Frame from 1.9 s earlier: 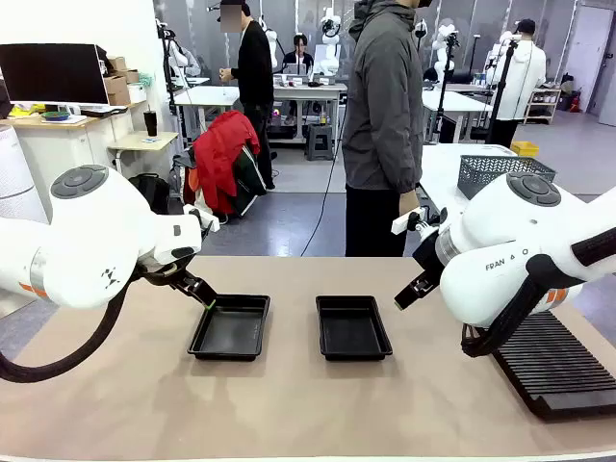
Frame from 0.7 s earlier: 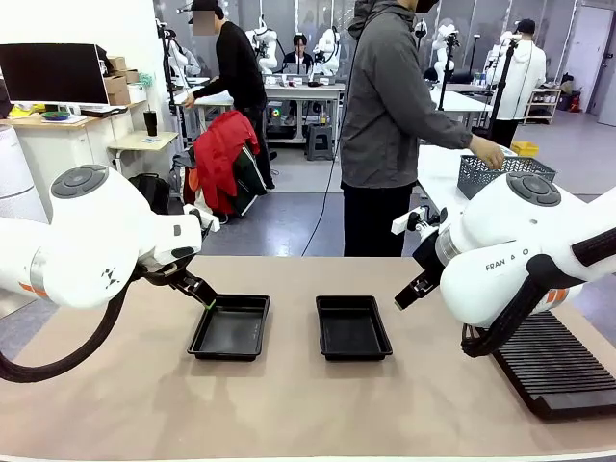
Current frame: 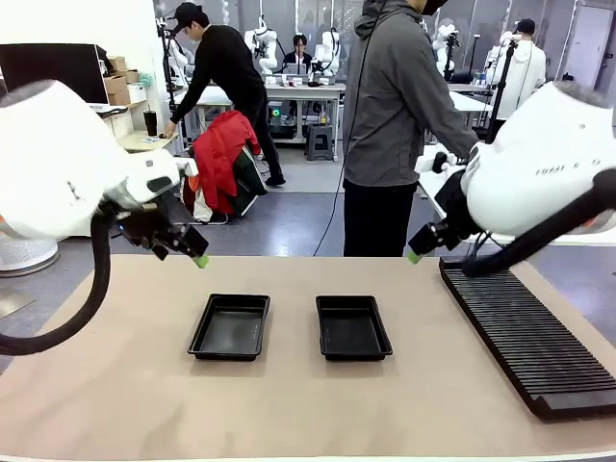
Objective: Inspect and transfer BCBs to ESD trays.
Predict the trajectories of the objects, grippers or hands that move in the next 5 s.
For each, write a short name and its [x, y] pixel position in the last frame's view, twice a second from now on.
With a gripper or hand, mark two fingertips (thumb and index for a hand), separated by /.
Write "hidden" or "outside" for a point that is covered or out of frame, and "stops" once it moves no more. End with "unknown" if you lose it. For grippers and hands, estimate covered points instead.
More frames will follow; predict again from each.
green circuit board: hidden hidden hidden hidden hidden [497, 108] [491, 105] [486, 115] [491, 115] [489, 112] [489, 110]
hand on the left: [497, 175]/[499, 184] [494, 127]/[499, 133] [493, 105]/[500, 109] [481, 113]/[487, 118] [470, 121]/[474, 127] [462, 126]/[465, 132] [468, 120]/[472, 125] [479, 112]/[482, 117] [484, 113]/[488, 117] [487, 111]/[491, 115] [489, 110]/[493, 114]
hand on the right: outside outside [486, 102]/[497, 98] [485, 105]/[500, 96] [485, 108]/[504, 94] [484, 109]/[506, 92] [481, 107]/[501, 94] [479, 111]/[489, 109] stops
robot's left gripper: [204, 264]/[167, 256] [188, 226]/[150, 232] [158, 195]/[119, 211] [119, 152]/[77, 176] [94, 119]/[50, 147] [75, 107]/[30, 137] [70, 106]/[25, 136] [65, 110]/[19, 141] [65, 109]/[19, 140] [77, 111]/[28, 138] [78, 107]/[27, 132]
robot's right gripper: [447, 248]/[413, 259] [464, 222]/[429, 220] [488, 204]/[453, 188] [517, 188]/[482, 161] [546, 176]/[509, 144] [558, 172]/[521, 139] [564, 170]/[529, 133] [563, 165]/[529, 128] [563, 165]/[529, 128] [564, 160]/[530, 123] [581, 141]/[545, 105]

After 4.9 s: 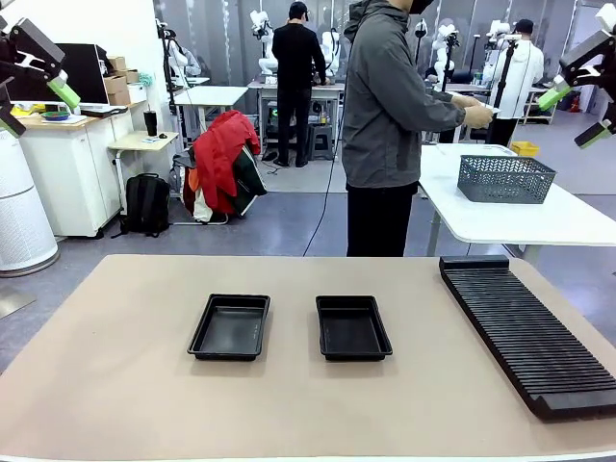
green circuit board: [489, 110] [490, 112] [491, 108] [487, 109] [483, 113] [483, 118] [483, 121] [480, 121] [469, 124] [458, 127] [442, 147]
hand on the left: [489, 110]/[493, 114] [487, 109]/[493, 116] [484, 105]/[488, 117] [476, 105]/[485, 121] [471, 110]/[481, 127] [466, 115]/[475, 132] [462, 117]/[469, 135] [461, 117]/[467, 134] [457, 118]/[462, 131] [452, 120]/[456, 128] [406, 153]/[408, 163]
hand on the right: [478, 108]/[486, 107] [476, 110]/[486, 106] [472, 111]/[482, 104] [469, 112]/[481, 104] [473, 115]/[488, 108] [474, 121]/[494, 110] [473, 126]/[498, 109] [471, 125]/[496, 108] [463, 125]/[484, 116] [456, 124]/[471, 124] [448, 141]/[456, 147]
robot's left gripper: [78, 107]/[28, 133] [80, 108]/[28, 131] [82, 108]/[31, 131] [83, 105]/[30, 126] [85, 104]/[32, 124] [86, 103]/[33, 123] [86, 103]/[33, 123] [88, 105]/[35, 125] [101, 112]/[49, 133] [104, 107]/[54, 132] [105, 106]/[56, 132]
robot's right gripper: [577, 144]/[542, 108] [596, 139]/[556, 106] [609, 137]/[567, 106] [611, 134]/[568, 103] stops

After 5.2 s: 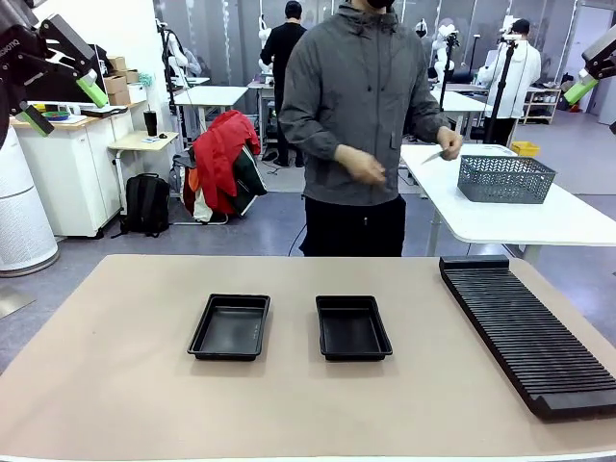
green circuit board: [435, 156] [516, 209] [517, 292] [516, 297] stops
hand on the left: [383, 169]/[385, 181] [338, 206]/[330, 216] [310, 216]/[323, 221] [309, 215]/[322, 221] [301, 222]/[306, 228] [290, 234]/[286, 240] [304, 238]/[301, 247] [378, 213]/[377, 222] [448, 166]/[448, 174] [490, 149]/[489, 158] [499, 172]/[500, 181]
hand on the right: [445, 150]/[449, 158] [515, 189]/[526, 200] [517, 275]/[528, 281] [518, 284]/[528, 290] [483, 260]/[493, 266] [432, 221]/[441, 228] [415, 212]/[419, 220] [410, 203]/[412, 212] outside outside outside
robot's right gripper: [613, 132]/[569, 102] [613, 132]/[569, 102] [613, 132]/[569, 102] [613, 132]/[569, 102] [613, 132]/[569, 102] [613, 132]/[569, 102] [614, 130]/[571, 107] [597, 152]/[567, 160] [571, 182]/[573, 210] [552, 209]/[573, 243] [535, 233]/[559, 264]

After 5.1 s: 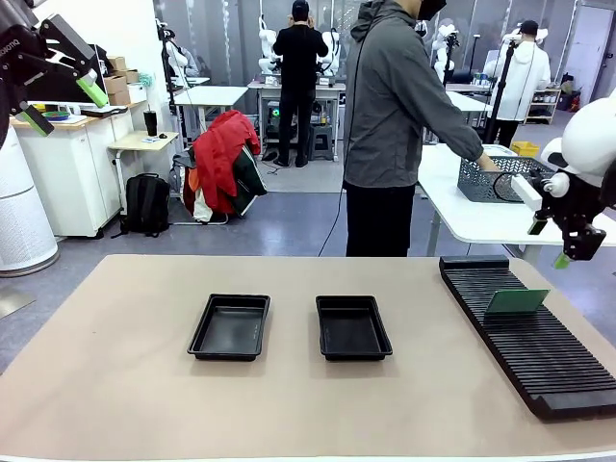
green circuit board: hidden hidden [518, 147] [505, 114] [500, 110] [501, 116] [503, 119] [503, 118] [501, 119] [497, 124] [497, 115]
hand on the left: [500, 176]/[502, 186] [504, 176]/[504, 187] [525, 140]/[530, 146] [511, 107]/[515, 112] [496, 103]/[501, 109] [482, 115]/[485, 121] [475, 130]/[476, 137] [475, 128]/[477, 136] [480, 125]/[483, 132] [490, 120]/[493, 125] [500, 111]/[504, 115]
hand on the right: outside outside outside outside [485, 102]/[502, 96] [489, 111]/[512, 102] [489, 120]/[513, 106] [489, 119]/[512, 106] [487, 117]/[507, 110] [486, 118]/[498, 116] [484, 110]/[496, 107]
robot's right gripper: [534, 237]/[557, 268] [527, 254]/[548, 284] [518, 268]/[538, 297] [519, 279]/[538, 307] [515, 283]/[533, 312] [513, 283]/[531, 312] [513, 284]/[529, 311] [514, 289]/[527, 310] [517, 294]/[526, 308] [519, 299]/[523, 306] [522, 302]/[522, 302]

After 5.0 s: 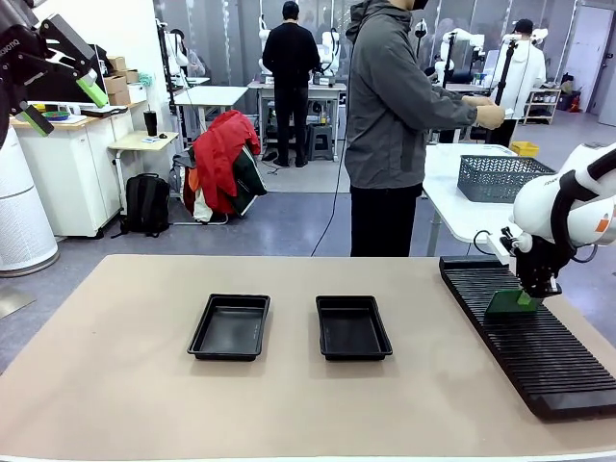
green circuit board: [517, 301] [518, 296] [534, 266] [570, 222] [584, 206] [586, 205] [584, 205] [571, 206] [508, 210] [418, 229] [347, 267]
robot's right gripper: [522, 302]/[522, 302] [522, 300]/[523, 300] [539, 264]/[539, 265] [581, 217]/[582, 217] [598, 203]/[598, 204] [597, 204]/[598, 205] [597, 204]/[598, 205] [582, 206]/[583, 206] [512, 208]/[512, 208] [419, 229]/[418, 229] [342, 273]/[341, 273]

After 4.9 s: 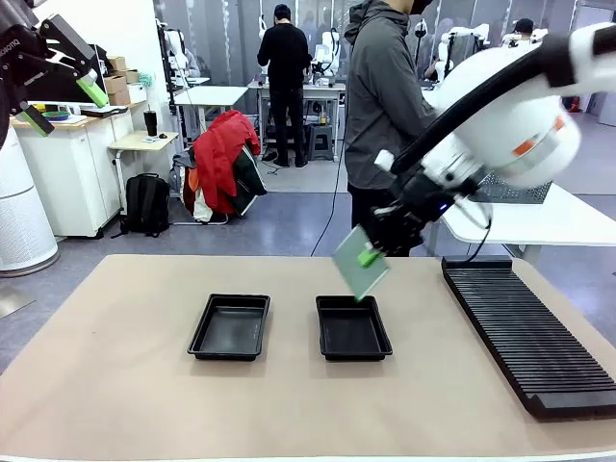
green circuit board: [361, 262] [294, 289] [249, 298] [229, 303] [225, 320] [224, 326] [224, 326] [226, 329] [232, 333] stops
hand on the left: outside outside outside [470, 110]/[475, 116] outside outside [397, 219]/[390, 227] [378, 216]/[374, 223] [366, 217]/[363, 224] outside outside
robot's right gripper: [359, 265]/[359, 265] [288, 293]/[287, 292] [245, 296]/[244, 295] [229, 299]/[229, 298] [227, 318]/[226, 317] [227, 321]/[227, 320] [227, 321]/[227, 321] [237, 326]/[219, 314] [258, 313]/[220, 298] [271, 298]/[228, 290] [282, 294]/[238, 289]

